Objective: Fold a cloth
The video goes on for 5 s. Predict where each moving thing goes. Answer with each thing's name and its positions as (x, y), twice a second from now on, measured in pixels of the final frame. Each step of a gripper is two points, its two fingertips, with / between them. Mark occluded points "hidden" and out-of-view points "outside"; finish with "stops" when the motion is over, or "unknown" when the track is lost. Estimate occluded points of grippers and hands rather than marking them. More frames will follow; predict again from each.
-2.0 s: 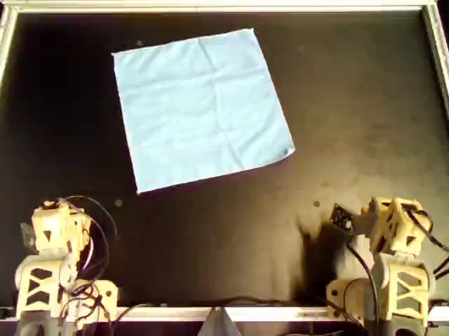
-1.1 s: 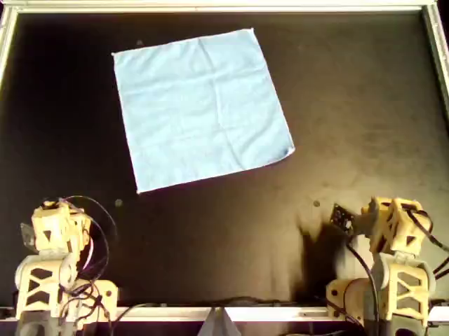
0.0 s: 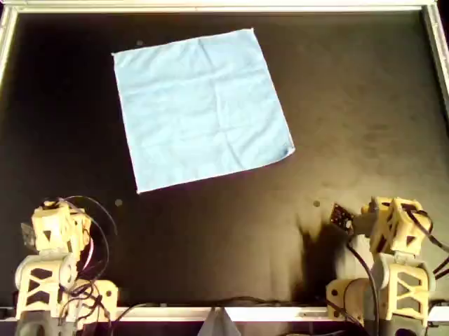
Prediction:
left gripper: (77, 221)/(81, 223) (77, 221)/(81, 223) (76, 199)/(81, 200) (81, 199)/(86, 201) (87, 200)/(92, 202) (93, 200)/(98, 202) (122, 192)/(129, 199) (132, 184)/(138, 194) (135, 181)/(140, 192) (136, 181)/(142, 192) (141, 182)/(145, 189)
right gripper: (365, 216)/(368, 214) (362, 209)/(366, 206) (355, 176)/(361, 175) (343, 180)/(349, 178) (330, 183)/(336, 181) (318, 186)/(323, 184) (298, 173)/(306, 176) (291, 157)/(299, 164) (286, 149)/(294, 156) (282, 148)/(289, 153) (282, 151)/(288, 153)

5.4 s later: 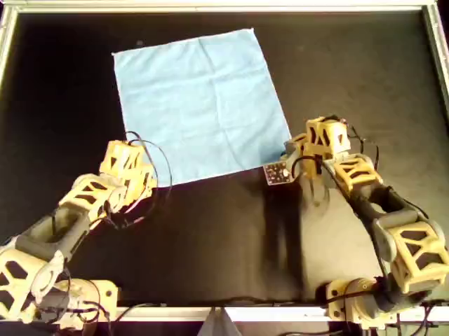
light blue cloth: (200, 109) (200, 110) (200, 111) (208, 125) (215, 129) (216, 120) (216, 114) (215, 106) (214, 96) (214, 91) (214, 90)
left gripper: (145, 182)/(148, 188) (145, 186)/(148, 188) (145, 186)/(148, 188) (142, 195)/(145, 197) (142, 195)/(145, 197) (145, 178)/(148, 180) (145, 153)/(147, 156) (145, 116)/(148, 119) (143, 80)/(146, 83) (142, 70)/(145, 73) (140, 67)/(145, 71)
right gripper: (282, 153)/(286, 153) (283, 154)/(286, 153) (283, 154)/(286, 153) (291, 181)/(295, 180) (293, 192)/(297, 190) (294, 170)/(298, 167) (291, 153)/(294, 150) (284, 118)/(287, 115) (277, 81)/(280, 78) (282, 65)/(286, 61) (285, 66)/(291, 55)

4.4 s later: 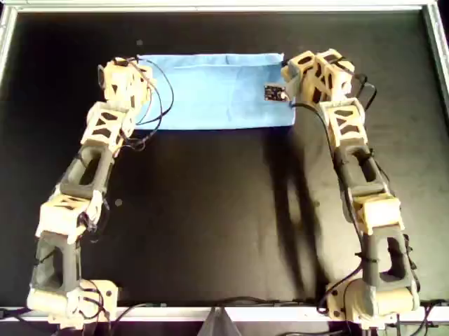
left gripper: (142, 71)/(145, 74) (140, 68)/(145, 72) (135, 63)/(141, 67) (100, 57)/(110, 62) (48, 90)/(59, 92) (46, 142)/(56, 144) (72, 150)/(80, 152) (97, 159)/(104, 160) (103, 162)/(109, 163) (113, 145)/(120, 148) (120, 133)/(126, 137)
right gripper: (281, 64)/(285, 62) (284, 66)/(290, 56) (310, 59)/(316, 48) (381, 42)/(388, 27) outside outside outside (349, 168)/(355, 160) (344, 173)/(350, 165) (317, 173)/(322, 164) (305, 153)/(307, 144)

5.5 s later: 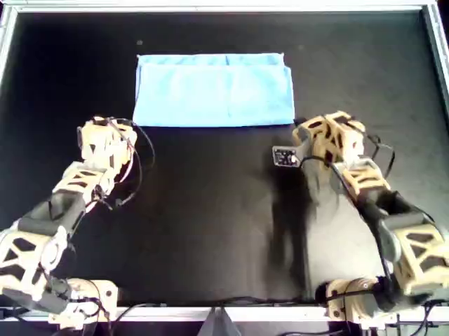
light blue cloth: (214, 90) (214, 90) (214, 90) (214, 90) (214, 90) (214, 91) (214, 92) (213, 102) (217, 123) (219, 139) (220, 142)
left gripper: (124, 123)/(130, 128) (131, 122)/(136, 129) (139, 117)/(143, 125) (142, 113)/(146, 123) (142, 115)/(146, 123) (143, 119)/(146, 123) (143, 121)/(146, 124) (143, 134)/(145, 137) (148, 157)/(151, 159) (148, 172)/(151, 175) (144, 178)/(148, 183)
right gripper: (297, 129)/(295, 120) (287, 131)/(281, 123) (282, 125)/(275, 118) (280, 120)/(273, 113) (280, 118)/(273, 113) (280, 119)/(276, 117) (280, 120)/(277, 119) (282, 130)/(279, 130) (289, 146)/(286, 146) (292, 167)/(289, 166) (295, 173)/(290, 169)

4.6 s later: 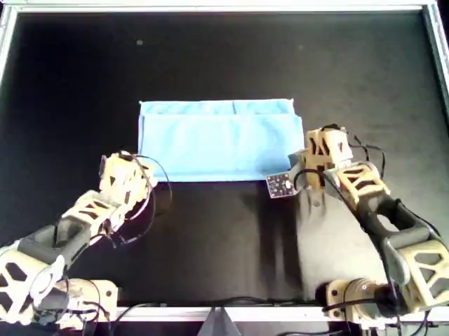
light blue cloth: (220, 141) (220, 143) (220, 144) (220, 144) (220, 144) (220, 144) (220, 144) (220, 144) (205, 141) (190, 139) (181, 141)
left gripper: (148, 175)/(151, 178) (143, 179)/(147, 184) (136, 180)/(141, 185) (114, 163)/(122, 166) (75, 148)/(84, 148) stops
right gripper: (293, 171)/(290, 170) (295, 173)/(291, 169) (300, 176)/(294, 170) (318, 177)/(315, 170) (342, 165)/(346, 156) (332, 183)/(328, 176) (305, 178)/(298, 172) (299, 172)/(293, 167) (252, 155)/(248, 151) (205, 138)/(202, 135) (174, 145)/(171, 142)

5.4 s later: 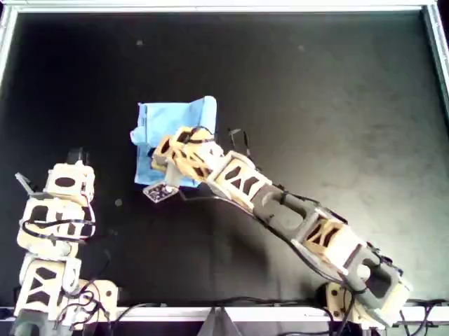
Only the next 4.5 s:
left gripper: (75, 148)/(83, 148) (75, 148)/(83, 148) (75, 148)/(83, 148) (75, 148)/(83, 148) (75, 148)/(83, 148) (81, 156)/(89, 157) (81, 156)/(89, 157) (85, 162)/(93, 163) (89, 172)/(96, 173) (90, 197)/(96, 199)
right gripper: (152, 156)/(149, 153) (154, 156)/(152, 148) (229, 141)/(229, 132) (294, 157)/(295, 148) (358, 173)/(362, 165) (346, 181)/(349, 173) (359, 180)/(364, 174) (356, 185)/(361, 179) (353, 189)/(358, 184) (353, 189)/(358, 184)

